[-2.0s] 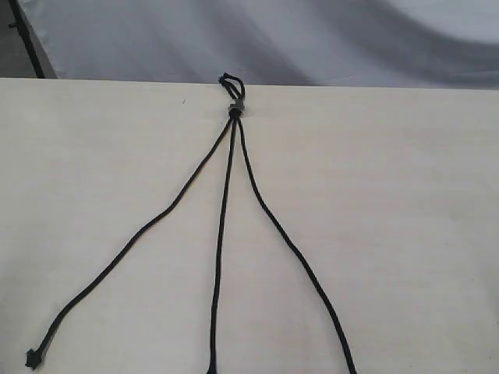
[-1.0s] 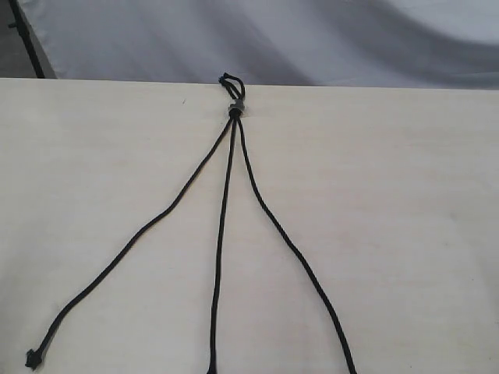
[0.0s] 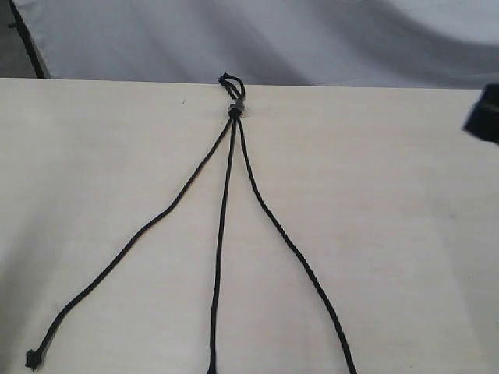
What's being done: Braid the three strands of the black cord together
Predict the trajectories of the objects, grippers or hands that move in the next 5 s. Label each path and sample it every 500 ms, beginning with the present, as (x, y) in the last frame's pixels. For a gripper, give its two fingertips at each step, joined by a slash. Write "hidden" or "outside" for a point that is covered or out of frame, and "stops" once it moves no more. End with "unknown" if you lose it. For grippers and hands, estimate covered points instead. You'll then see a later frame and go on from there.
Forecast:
black three-strand cord: (217, 234) (217, 234) (220, 233) (229, 230) (237, 228) (224, 226) (217, 223) (230, 221) (232, 230) stops
robot's left gripper: outside outside outside outside outside outside outside outside outside (84, 208)/(124, 218) (215, 249)/(249, 271)
robot's right gripper: (470, 104)/(470, 104) (238, 226)/(244, 223) (205, 279)/(232, 262) (224, 267)/(225, 266) (316, 203)/(317, 202) (261, 271)/(262, 270) (245, 187)/(246, 186) (369, 195)/(371, 195) (357, 202)/(383, 198) (353, 139)/(399, 129) (356, 135)/(402, 124)

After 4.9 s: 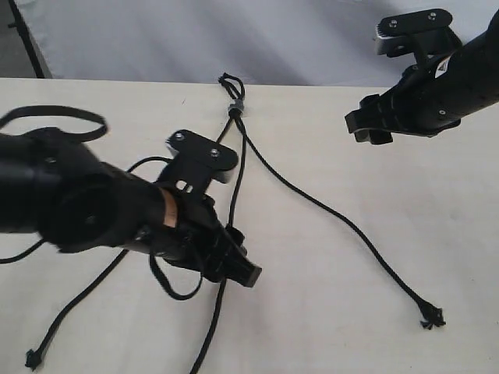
black three-strand cord: (232, 232) (223, 231) (219, 231) (239, 236) (242, 235) (233, 234) (230, 233) (229, 233) (233, 223) (237, 217) (224, 225)
robot's left gripper: (211, 240)/(246, 262) (221, 277)/(238, 291) (179, 223)/(180, 224) (138, 251)/(139, 252) (174, 231)/(175, 232) (111, 230)/(121, 235) (84, 152)/(128, 174) (22, 125)/(73, 141) stops
robot's right gripper: (356, 135)/(401, 124) (357, 135)/(402, 124) (357, 135)/(402, 124) (355, 132)/(400, 120) (355, 130)/(400, 119) (353, 130)/(398, 121) (268, 216)/(309, 196) (208, 309)/(244, 275) (237, 282)/(238, 280) (303, 192)/(304, 191) (275, 291)/(276, 290)

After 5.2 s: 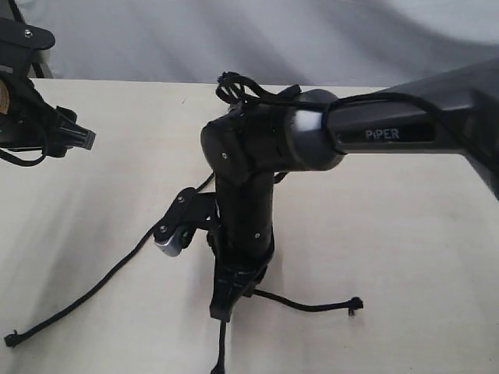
black three-strand cord: (214, 229) (221, 227) (228, 225) (234, 223) (234, 223) (225, 216) (217, 210) (240, 224) (254, 232) (254, 232) (250, 228)
robot's left gripper: (22, 125)/(73, 141) (22, 125)/(73, 141) (22, 125)/(73, 141) (82, 137)/(127, 155) (238, 251)/(269, 286) (236, 254)/(237, 255) (145, 200)/(146, 201) (207, 276)/(208, 277) (169, 212)/(170, 213) (204, 256)/(205, 257) (211, 267)/(233, 290)
robot's right gripper: (240, 300)/(241, 299) (313, 189)/(314, 187) (360, 217)/(362, 216) (327, 202)/(364, 173) (361, 112)/(410, 83) (370, 106)/(421, 81) (370, 106)/(421, 80) stops

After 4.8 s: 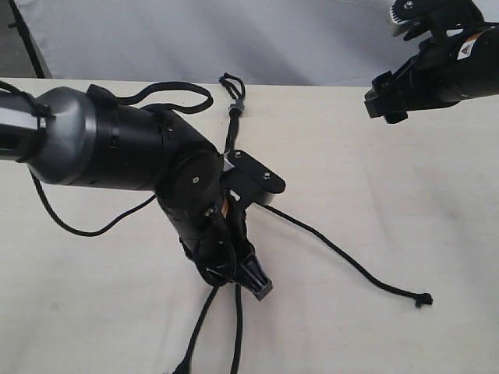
black three-strand cord: (254, 232) (244, 223) (233, 214) (228, 215) (226, 218) (235, 218) (242, 212) (237, 216) (229, 221) stops
robot's left gripper: (221, 262)/(240, 281) (216, 279)/(221, 283) (148, 185)/(149, 186) (117, 226)/(125, 230) (39, 129)/(87, 146) (46, 119)/(46, 119) (46, 118)/(47, 118) (47, 119)/(47, 119) (47, 119)/(47, 119) (47, 119)/(47, 119) (59, 115)/(60, 115)
robot's right gripper: (369, 102)/(420, 76) (369, 102)/(420, 76) (368, 102)/(420, 77) (358, 109)/(409, 85) (251, 186)/(293, 154) (201, 290)/(235, 258) (271, 199)/(272, 197) (289, 227)/(290, 226) (243, 256)/(244, 254) (308, 221)/(309, 219) (289, 221)/(318, 186)

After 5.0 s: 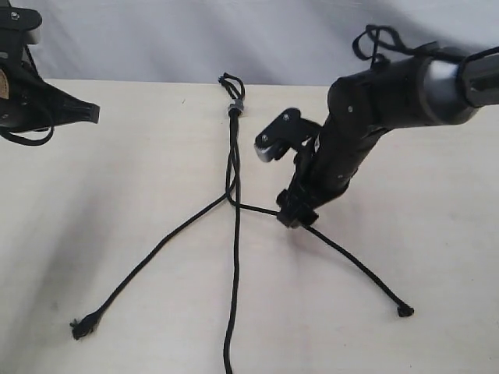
black three-strand cord: (231, 224) (231, 224) (230, 224) (230, 224) (211, 223) (208, 227) (230, 234) (232, 233) (222, 235) stops
robot's left gripper: (59, 115)/(60, 115) (198, 157)/(216, 167) (214, 250)/(244, 270) (231, 269)/(255, 284) (169, 206)/(170, 207) (157, 238)/(158, 239) (228, 278)/(229, 279) (184, 227)/(184, 228) (166, 246)/(167, 247) (157, 236)/(183, 260) (159, 220)/(184, 244)
robot's right gripper: (289, 221)/(318, 186) (367, 107)/(418, 82) (398, 90)/(455, 71) stops

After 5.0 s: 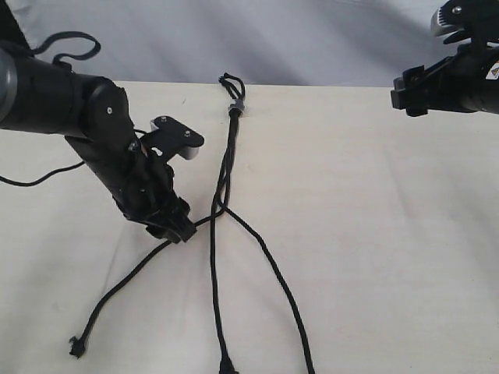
black three-strand cord: (220, 235) (220, 235) (220, 235) (220, 235) (223, 232) (229, 224) (218, 232) (221, 227) (227, 224) (232, 224) (232, 226)
robot's left gripper: (159, 220)/(184, 244) (138, 169)/(138, 169) (91, 150)/(91, 150) (91, 149)/(92, 149) (92, 149)/(92, 149) (92, 149)/(92, 149) (91, 149)/(92, 149) (91, 149)/(92, 149) (92, 149)/(92, 149) (92, 149)/(92, 149) (140, 173)/(140, 173)
robot's right gripper: (398, 87)/(455, 72) (307, 134)/(357, 109) (210, 255)/(240, 219) (207, 318)/(224, 299) (211, 292)/(212, 290) (278, 257)/(279, 255) (233, 283)/(234, 282) (288, 242)/(289, 241) (303, 240)/(304, 239) (282, 259)/(310, 215) (295, 115)/(345, 76)

